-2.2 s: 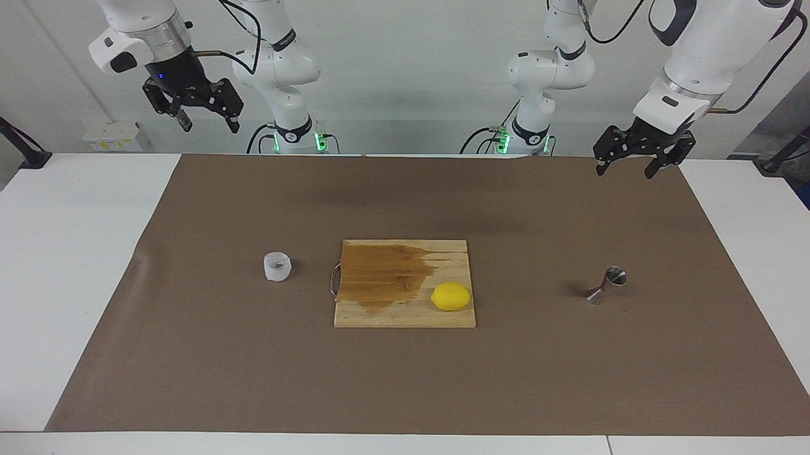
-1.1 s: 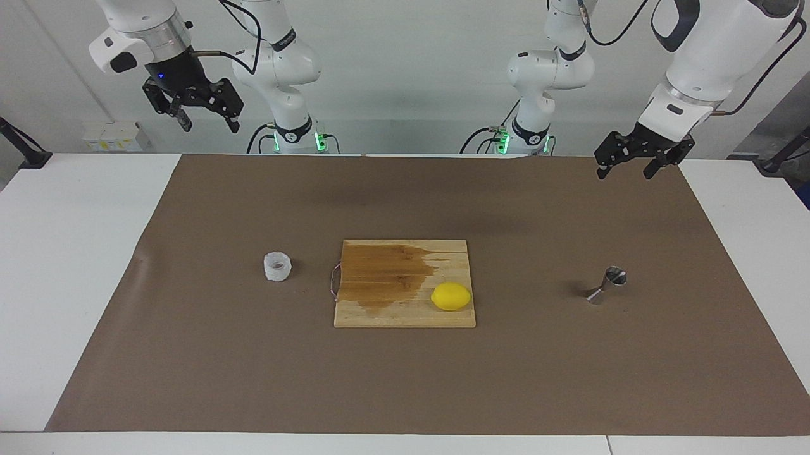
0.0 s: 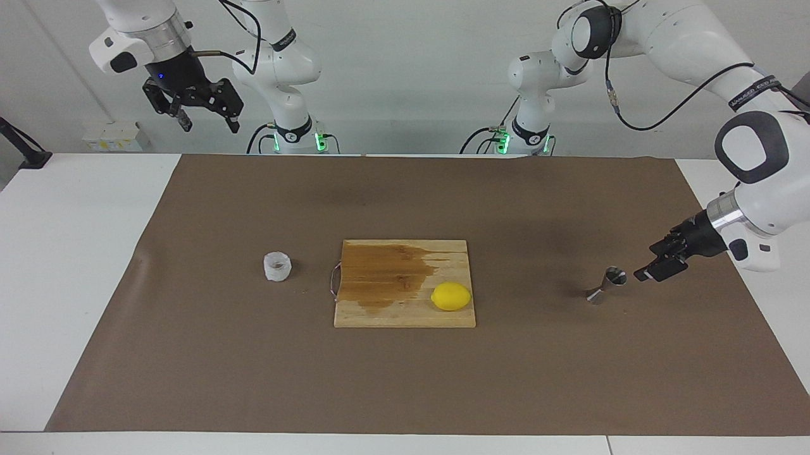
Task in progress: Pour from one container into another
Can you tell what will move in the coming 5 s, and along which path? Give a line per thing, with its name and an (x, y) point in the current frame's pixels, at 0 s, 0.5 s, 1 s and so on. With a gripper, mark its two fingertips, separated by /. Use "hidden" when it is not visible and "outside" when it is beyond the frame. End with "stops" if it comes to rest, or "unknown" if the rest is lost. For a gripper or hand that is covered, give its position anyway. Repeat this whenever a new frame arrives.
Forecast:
metal jigger: (606, 284) (606, 284) (606, 284) (606, 284) (606, 284) (606, 284) (606, 284) (606, 284) (608, 283) (602, 274) (564, 259)
robot's left gripper: (640, 273)/(655, 250) (655, 299)/(656, 270) (664, 316)/(653, 284) (654, 313)/(637, 281) (639, 306)/(620, 275) (628, 305)/(607, 275) (616, 305)/(598, 278) (608, 302)/(592, 282) (601, 295)/(598, 291) (595, 283)/(592, 280) (549, 268)/(547, 265)

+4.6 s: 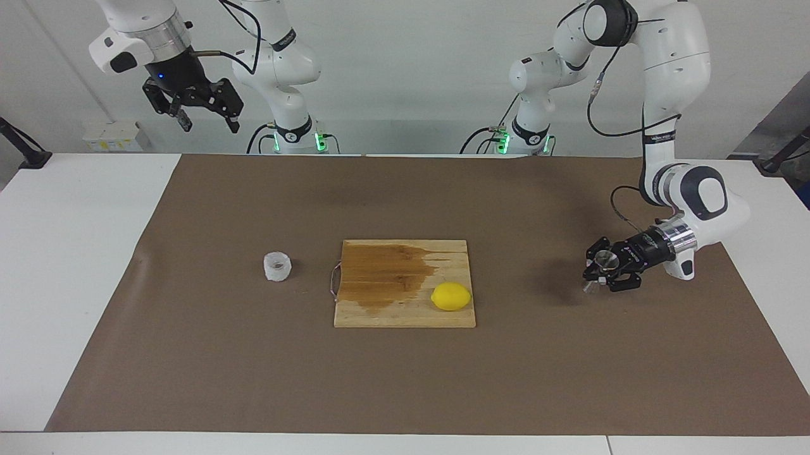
metal jigger: (599, 270) (556, 257) (498, 246) (440, 236) (418, 238) (408, 248) (403, 256) stops
robot's left gripper: (589, 281)/(586, 278) (541, 264)/(539, 260) (485, 245)/(484, 241) (421, 240)/(420, 236) (401, 245)/(400, 241) (391, 255)/(390, 252) (382, 259)/(382, 256) (382, 265)/(382, 262) (383, 272)/(379, 256) (391, 275)/(385, 246) (395, 264)/(395, 239)

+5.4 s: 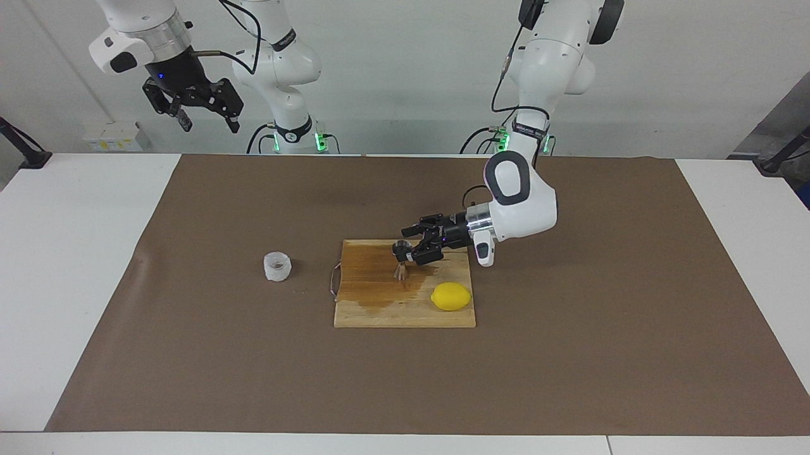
robot's left gripper: (398, 253)/(405, 233) (419, 232)/(439, 224) (477, 227)/(509, 222) (526, 213)/(565, 213) (575, 185)/(617, 186) (619, 176)/(662, 178) (623, 181)/(667, 182) (615, 174)/(659, 177) stops
robot's right gripper: (191, 128)/(235, 129) (191, 128)/(235, 129) (191, 128)/(235, 129) (191, 128)/(235, 129) (188, 127)/(233, 129) (181, 124)/(225, 127) (178, 131)/(224, 126) (166, 172)/(208, 155) (152, 181)/(188, 156) (173, 228)/(199, 199) (217, 249)/(236, 220)

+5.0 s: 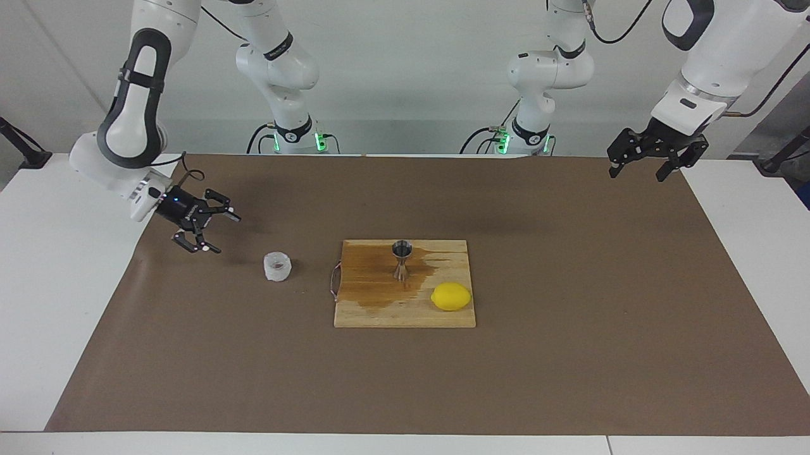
small white cup: (277, 267) (277, 267) (277, 267) (277, 267) (277, 267) (277, 267) (282, 265) (308, 260) (353, 251) (380, 238) (391, 235)
robot's right gripper: (220, 251)/(238, 221) (258, 282)/(272, 253) (276, 285)/(287, 256) (276, 286)/(287, 257) (281, 285)/(291, 257) (283, 287)/(292, 261) (289, 283)/(294, 270) (326, 276)/(330, 267) (368, 267)/(371, 260) (386, 258)/(387, 251) (391, 256)/(391, 249)

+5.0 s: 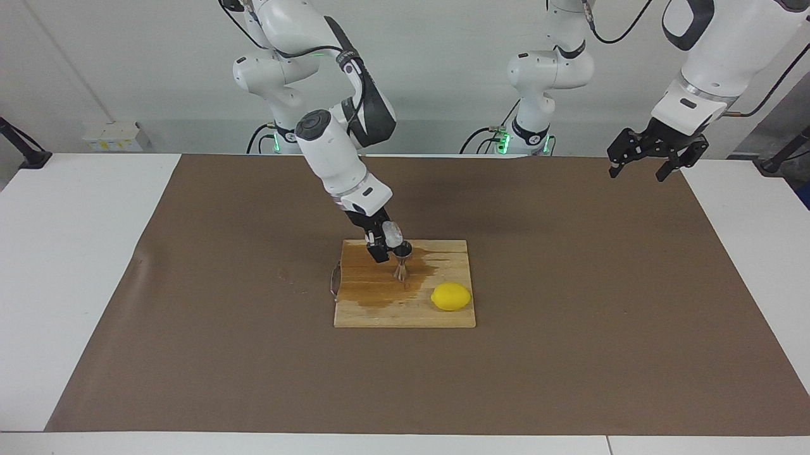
small white cup: (391, 235) (389, 235) (387, 235) (387, 236) (387, 236) (389, 236) (361, 240) (314, 248) (293, 251) (285, 265) (285, 265)
robot's right gripper: (391, 256)/(391, 249) (388, 257)/(388, 251) (385, 257)/(384, 251) (384, 259)/(383, 253) (383, 259)/(382, 253) (392, 256)/(391, 250) (380, 262)/(380, 256) (326, 266)/(327, 260) (307, 278)/(309, 272) stops

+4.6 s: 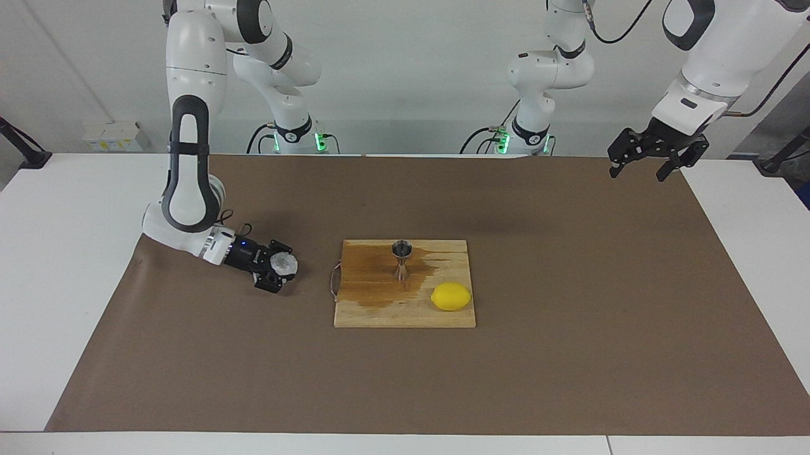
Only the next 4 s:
robot's right gripper: (300, 280)/(302, 274) (301, 278)/(303, 272) (295, 286)/(301, 262) (263, 282)/(271, 255) (233, 273)/(246, 242) (240, 250)/(266, 225) (253, 238)/(290, 232) (213, 188)/(255, 186) (192, 171)/(235, 171)

